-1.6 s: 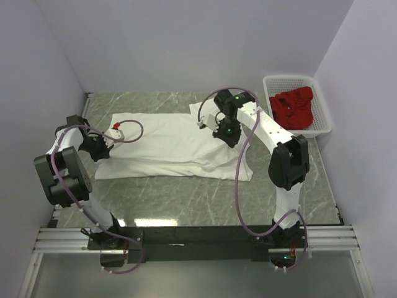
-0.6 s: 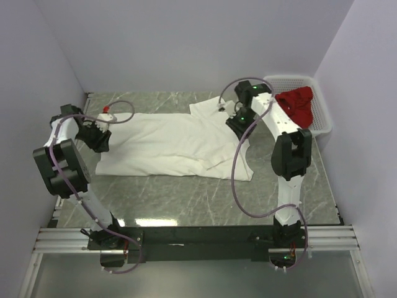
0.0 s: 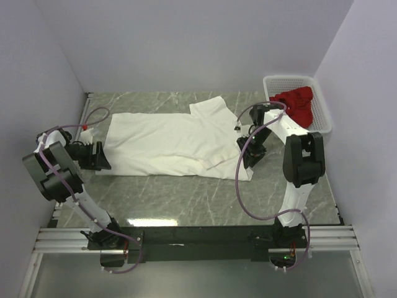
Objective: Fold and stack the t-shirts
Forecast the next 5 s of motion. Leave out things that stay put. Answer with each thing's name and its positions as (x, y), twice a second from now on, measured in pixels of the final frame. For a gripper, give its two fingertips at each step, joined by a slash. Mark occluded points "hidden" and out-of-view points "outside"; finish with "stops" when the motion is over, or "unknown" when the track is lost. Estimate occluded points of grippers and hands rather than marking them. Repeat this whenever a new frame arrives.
white t-shirt: (179, 143) (179, 143) (179, 143) (179, 143) (179, 143) (180, 146) (182, 150) (183, 153) stops
robot's left gripper: (101, 169)/(111, 167) (95, 169)/(105, 166) (98, 171)/(106, 168) (101, 167)/(105, 165) (103, 167)/(104, 166) (99, 170)/(99, 170) (102, 183)/(102, 183) (102, 189)/(104, 189) (130, 124)/(136, 132) (209, 161)/(206, 170) (220, 174)/(216, 180)
robot's right gripper: (245, 168)/(250, 167) (245, 173)/(250, 173) (242, 174)/(247, 174) (242, 173)/(245, 173) (245, 173)/(245, 173) (254, 173)/(254, 173) (257, 179)/(257, 179) (260, 186)/(260, 186) (258, 173)/(261, 172) (255, 175)/(257, 176) (254, 177)/(256, 178)

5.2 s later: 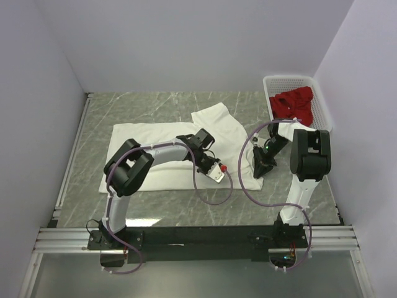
robot's left gripper: (220, 175)/(218, 178) (216, 169)/(216, 169) (208, 147)/(208, 148) (205, 141)/(205, 145) (225, 159)/(223, 167) (226, 162)/(224, 167) (226, 162)/(224, 168) (225, 166)/(223, 169) (222, 163)/(222, 163) (219, 138)/(219, 139) (175, 121)/(179, 125)
robot's right gripper: (255, 177)/(256, 178) (255, 178)/(257, 178) (256, 178)/(257, 178) (256, 177)/(257, 177) (254, 177)/(257, 178) (255, 177)/(257, 178) (255, 178)/(257, 178) (255, 178)/(257, 178) (256, 180)/(258, 180) (256, 180)/(259, 180) (255, 169)/(257, 169)

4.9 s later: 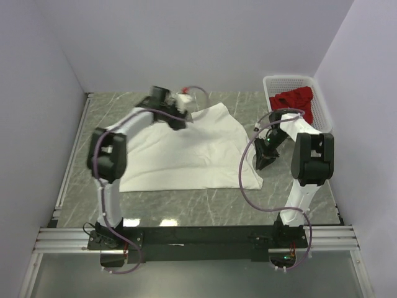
white t-shirt: (183, 154) (183, 154) (184, 158) (185, 163) stops
robot's left gripper: (184, 122)/(187, 127) (115, 165)/(119, 165) (112, 192)/(115, 192) (102, 171)/(109, 172) (96, 124)/(108, 124) (109, 129)/(120, 128) (111, 128)/(123, 129) (110, 129)/(122, 130) (110, 130)/(122, 131) (115, 126)/(122, 129) (121, 130)/(124, 132)
robot's right gripper: (256, 169)/(258, 169) (251, 176)/(253, 176) (258, 182)/(259, 181) (248, 165)/(251, 164) (236, 118)/(242, 115) (240, 124)/(245, 121) (240, 131)/(245, 129) (236, 132)/(244, 127) (238, 128)/(238, 128) stops

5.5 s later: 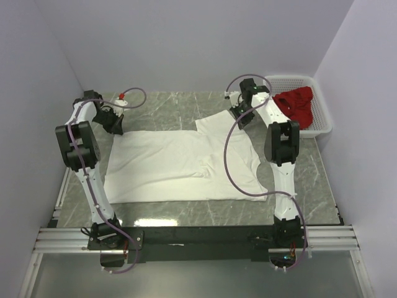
white t-shirt: (185, 163) (185, 165) (183, 170) (182, 175) stops
robot's left gripper: (123, 133)/(123, 133) (114, 129)/(114, 129) (110, 138)/(110, 138) (108, 148)/(108, 148) (109, 161)/(109, 161) (108, 160)/(108, 160) (110, 175)/(110, 175) (108, 172)/(108, 172) (106, 167)/(106, 167) (101, 169)/(104, 174) (152, 130)/(156, 137)
robot's right gripper: (240, 129)/(240, 129) (244, 131)/(244, 131) (248, 139)/(248, 139) (250, 156)/(250, 156) (249, 169)/(249, 169) (250, 161)/(250, 161) (250, 165)/(250, 165) (250, 166)/(250, 166) (247, 175)/(247, 175) (250, 177)/(251, 176) (244, 154)/(248, 152)

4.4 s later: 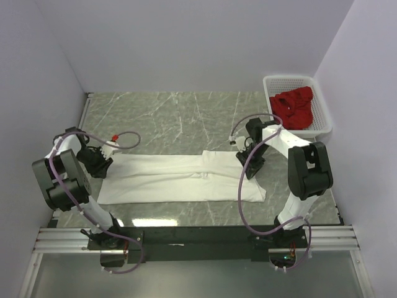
robot's left gripper: (103, 172)/(105, 177) (138, 132)/(142, 140) (194, 139)/(199, 141) (201, 143)/(207, 144) (206, 153)/(210, 153) (208, 150)/(208, 150) (206, 168)/(206, 168) (201, 178)/(201, 178) (203, 187)/(203, 187) (203, 172)/(203, 172) (202, 166)/(204, 168)
robot's right gripper: (248, 178)/(250, 177) (245, 157)/(248, 155) (241, 152)/(246, 152) (239, 155)/(243, 155) (240, 155)/(240, 155) (241, 156)/(241, 156) (243, 173)/(243, 173) (239, 188)/(239, 188) (242, 187)/(242, 187) (240, 179)/(240, 179) (242, 171)/(242, 171)

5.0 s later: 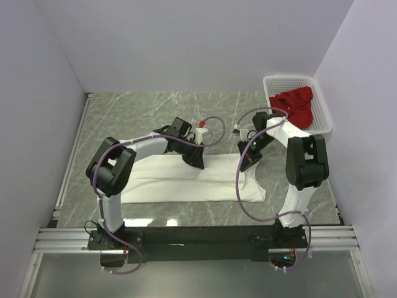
white t-shirt: (181, 178) (181, 178) (182, 175) (182, 167) (180, 159) (181, 161) (187, 167) (193, 172) (190, 174) (185, 173) (185, 169)
robot's left gripper: (202, 166)/(204, 168) (187, 155)/(190, 159) (155, 156)/(157, 158) (133, 152)/(137, 153) (147, 166)/(149, 169) (160, 179)/(161, 181) (200, 186)/(201, 190) (175, 146)/(177, 150) (143, 143)/(147, 144) (141, 143)/(145, 143) (178, 131)/(181, 131)
robot's right gripper: (241, 171)/(241, 171) (251, 166)/(252, 165) (243, 179)/(243, 179) (230, 128)/(230, 128) (237, 100)/(237, 100) (245, 116)/(245, 116) (251, 126)/(251, 126) (230, 132)/(230, 132) (222, 130)/(222, 130) (201, 116)/(201, 116) (226, 97)/(226, 97)

